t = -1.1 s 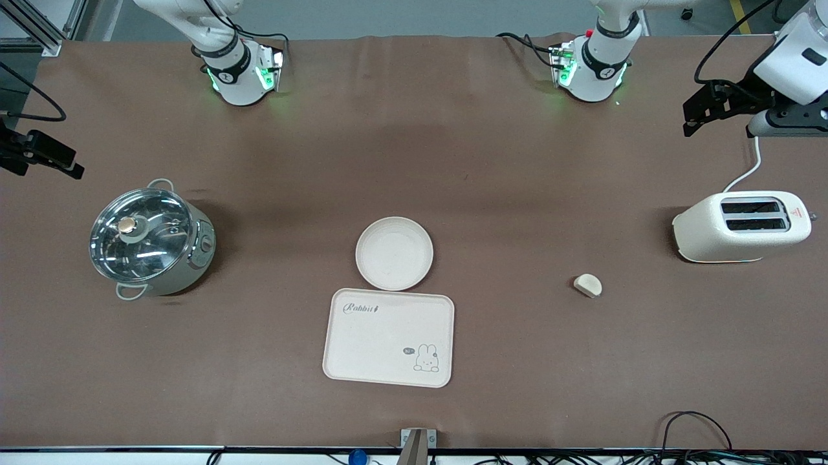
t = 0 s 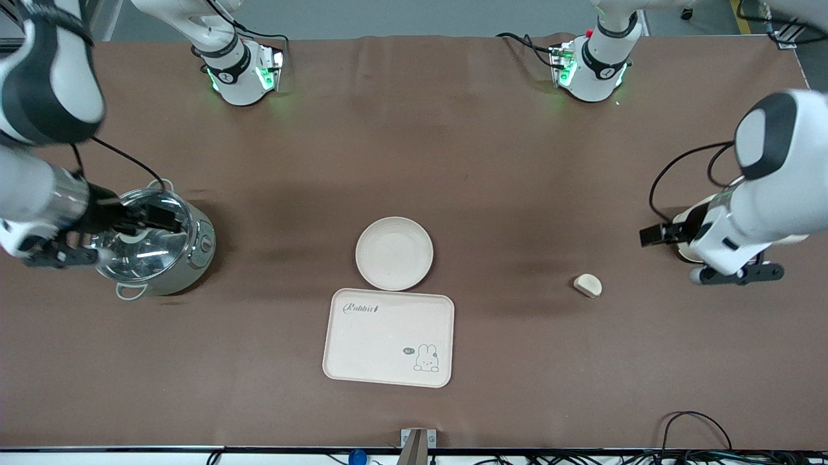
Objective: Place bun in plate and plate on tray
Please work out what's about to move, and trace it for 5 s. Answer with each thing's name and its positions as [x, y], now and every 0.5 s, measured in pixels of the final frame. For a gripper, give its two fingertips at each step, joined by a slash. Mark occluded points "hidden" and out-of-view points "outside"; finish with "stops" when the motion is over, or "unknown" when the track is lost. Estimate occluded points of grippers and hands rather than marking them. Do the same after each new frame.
small pale bun: [587, 284] [587, 284] [587, 284] [587, 284] [558, 276] [510, 262] [460, 250] [406, 245] hidden [405, 266] [399, 305]
round cream plate: [395, 253] [395, 253] [395, 253] [395, 253] [395, 253] [395, 253] [395, 253] [395, 253] [395, 255] [401, 271] [395, 310]
robot's left gripper: [644, 241]/[689, 238] [607, 283]/[642, 271] [588, 293]/[614, 271] [573, 293]/[596, 270] [579, 290]/[593, 275] [546, 283]/[555, 275] [448, 253]/[458, 244] [394, 251]/[406, 242] [392, 273]/[416, 251] [495, 281]/[527, 259] [647, 234]/[698, 223]
robot's right gripper: [136, 230]/[177, 228] [198, 247]/[231, 247] [254, 235]/[282, 236] [308, 231]/[336, 232] [337, 240]/[361, 241] [357, 247]/[369, 248] [358, 248]/[366, 249] [362, 249]/[363, 249] [362, 249]/[363, 250] [369, 263]/[370, 263] [363, 304]/[364, 304]

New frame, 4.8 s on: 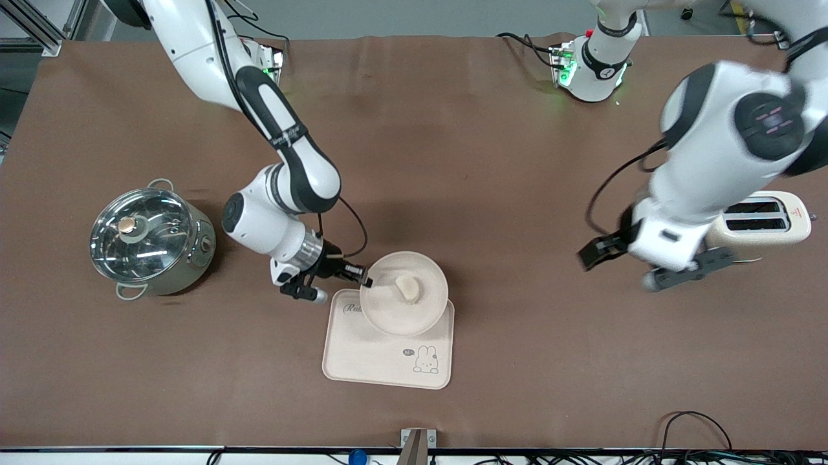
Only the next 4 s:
small pale bun: [408, 288] [385, 331] [382, 338] [386, 333] stops
round cream plate: [404, 293] [381, 336] [378, 343] [384, 337] stops
robot's left gripper: [589, 265]/[633, 250] [697, 175]/[758, 170] [700, 137]/[759, 135] [690, 136]/[748, 136] [690, 136]/[747, 136] [690, 137]/[747, 136] [693, 136]/[751, 135] stops
robot's right gripper: [368, 285]/[369, 286] [349, 324]/[350, 324] [347, 329]/[348, 329] [351, 324]/[353, 325] [350, 325]/[352, 325] [342, 324]/[361, 330] [322, 312]/[349, 320] [159, 256]/[200, 259] [28, 179]/[84, 182]

